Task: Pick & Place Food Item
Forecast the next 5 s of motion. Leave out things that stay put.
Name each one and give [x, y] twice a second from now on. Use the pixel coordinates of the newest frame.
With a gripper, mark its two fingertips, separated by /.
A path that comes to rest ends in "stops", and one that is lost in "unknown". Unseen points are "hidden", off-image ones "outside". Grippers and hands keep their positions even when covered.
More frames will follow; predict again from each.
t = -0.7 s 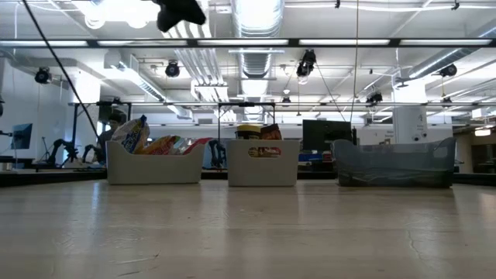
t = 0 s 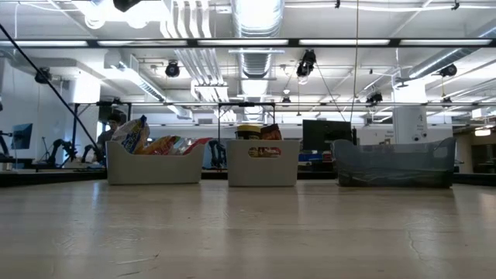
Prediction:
robot's left gripper: outside outside outside [120, 21]/[120, 21] [120, 46]/[120, 46] [114, 51]/[114, 51] [113, 66]/[113, 66] [115, 81]/[115, 80] stops
robot's right gripper: outside outside outside outside outside outside [417, 3]/[415, 4] [480, 5]/[477, 7] [425, 38]/[423, 40] stops

